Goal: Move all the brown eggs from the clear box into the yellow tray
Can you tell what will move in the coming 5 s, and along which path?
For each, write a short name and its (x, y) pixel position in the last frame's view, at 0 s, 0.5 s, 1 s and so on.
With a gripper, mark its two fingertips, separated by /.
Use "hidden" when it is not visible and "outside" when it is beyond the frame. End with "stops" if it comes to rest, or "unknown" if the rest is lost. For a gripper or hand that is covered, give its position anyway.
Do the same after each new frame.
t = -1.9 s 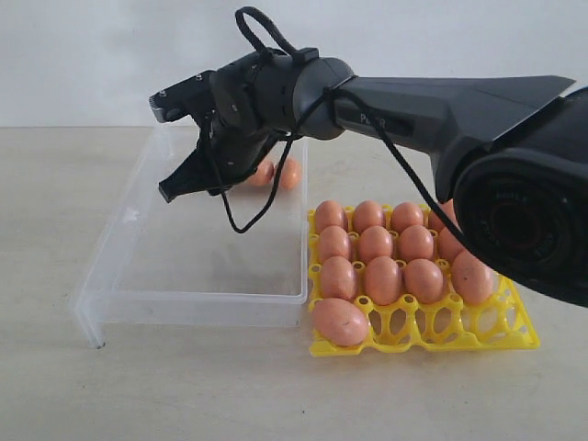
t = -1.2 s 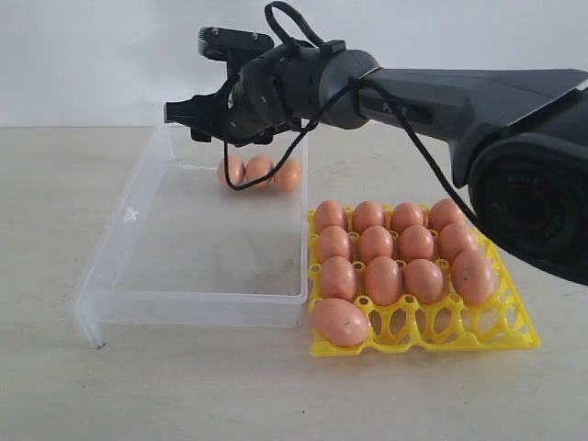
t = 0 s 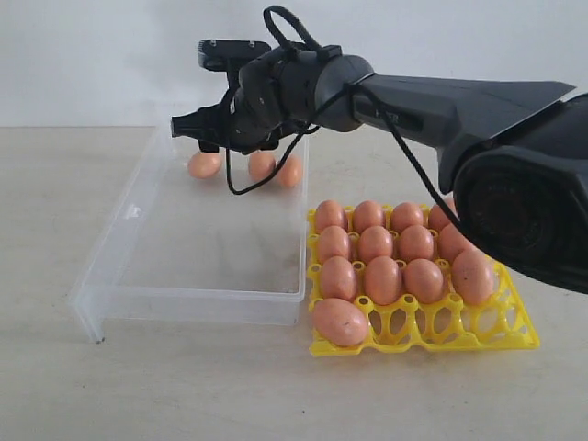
brown egg: (262, 165) (261, 169) (268, 170) hidden hidden hidden (219, 131) (364, 169) (364, 148) (445, 83) (434, 131)
brown egg: (289, 172) (288, 173) (295, 169) (291, 169) hidden hidden hidden (271, 160) stops
brown egg: (204, 164) (228, 168) (208, 169) (203, 170) hidden hidden hidden (234, 158) stops
robot's right gripper: (208, 138)/(249, 137) (244, 149)/(281, 152) (248, 171)/(282, 171) (249, 169)/(278, 170) (196, 191)/(227, 180) (133, 163)/(169, 145) (176, 164)/(209, 151) (364, 211)/(399, 192) (337, 267)/(367, 254) (467, 22)/(489, 33) (412, 154)/(424, 142)

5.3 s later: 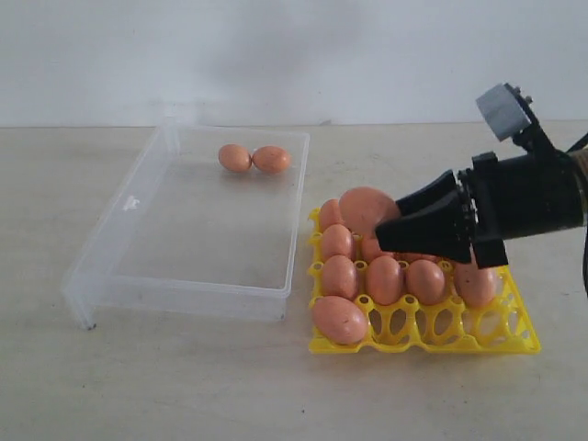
brown egg: (369, 212) (386, 289) (387, 289) (386, 290) (383, 294) (393, 318) (396, 323) stops
robot's right gripper: (377, 235)/(383, 215) (394, 313)/(403, 289) (400, 320)/(413, 294) (391, 309)/(407, 285) (386, 310)/(402, 287) (381, 312)/(409, 278) (394, 229)/(400, 224) (394, 163)/(394, 163) (319, 87)/(319, 87) (397, 140)/(397, 140) (382, 278)/(382, 278)

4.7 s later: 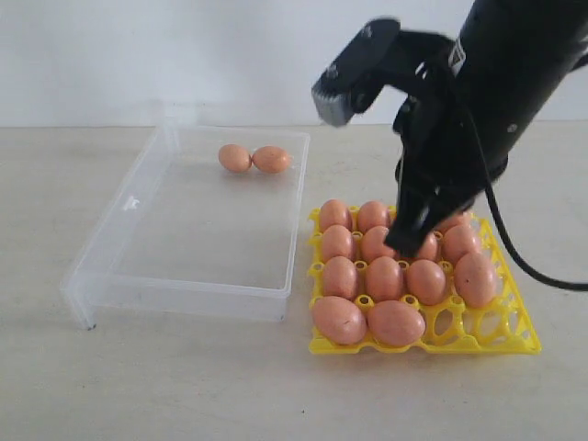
robot's right gripper: (408, 205)/(408, 205) (374, 293)/(374, 292) (363, 302)/(363, 302) (364, 311)/(364, 311) (347, 248)/(347, 248) (270, 201)/(270, 201) (242, 198)/(252, 182) (192, 218)/(213, 183) (235, 163)/(265, 136) (236, 172)/(269, 150) (229, 207)/(249, 193)

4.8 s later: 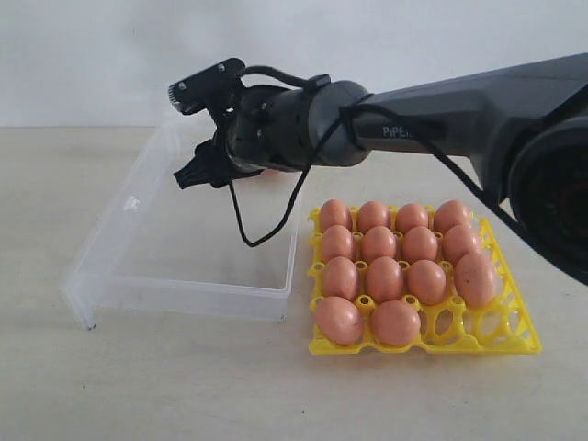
brown egg: (271, 160) (280, 175) (284, 197) (262, 247) (236, 300) (232, 320) (246, 320) (251, 327) (248, 338) stops
brown egg: hidden hidden hidden (272, 190) (284, 196) (291, 202) (294, 205) (294, 207) (292, 211) stops
clear plastic box: (196, 224) (192, 238) (188, 250) (186, 252) (186, 252) (186, 252) (186, 252) (186, 256) (185, 262) stops
robot's right gripper: (216, 165)/(253, 146) (223, 253)/(223, 253) (251, 344)/(251, 344) (261, 226)/(272, 208) (227, 258)/(258, 206) (202, 266)/(236, 210) (207, 289)/(229, 266) (205, 327)/(260, 295) (199, 347)/(256, 315) (201, 308)/(233, 272) (236, 305)/(232, 262)

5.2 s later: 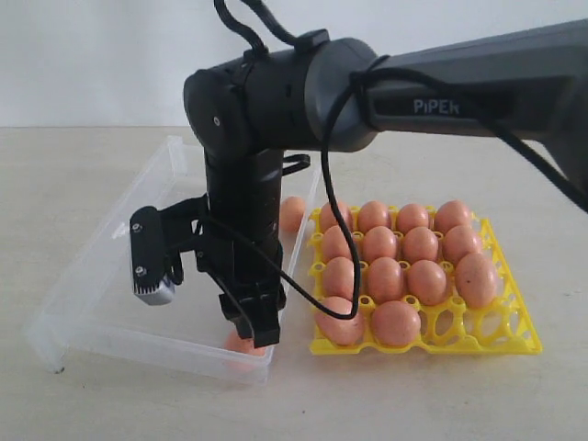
brown egg: (247, 343) (240, 328) (233, 314) (248, 301) (347, 292) (447, 283) (438, 279) (430, 275) (430, 277) (442, 294) (442, 294)
robot's right gripper: (245, 332)/(235, 289) (246, 362)/(235, 320) (242, 365)/(235, 324) (169, 297)/(189, 257) (355, 173)/(403, 158) (419, 284)/(465, 276) (416, 141)/(468, 130) (371, 250)/(399, 236) (410, 271)/(439, 260) (423, 290)/(454, 276) (423, 289)/(454, 275)

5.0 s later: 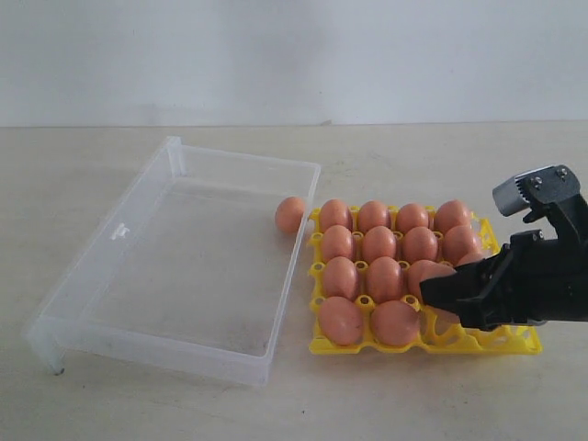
brown egg: (442, 294) (439, 307) (435, 319) (438, 322) stops
brown egg: (290, 214) (290, 214) (290, 214) (290, 214) (290, 214) (290, 214) (290, 214) (290, 214) (274, 213) (266, 215) (271, 219)
robot's right gripper: (423, 289)/(454, 275) (416, 311)/(443, 295) (413, 306)/(443, 290) (402, 285)/(441, 271) (306, 93)/(306, 93) (341, 196)/(341, 196) (209, 182)/(240, 174) (223, 193)/(268, 190) (257, 212)/(300, 204) (242, 212)/(284, 206) (247, 218)/(285, 208)

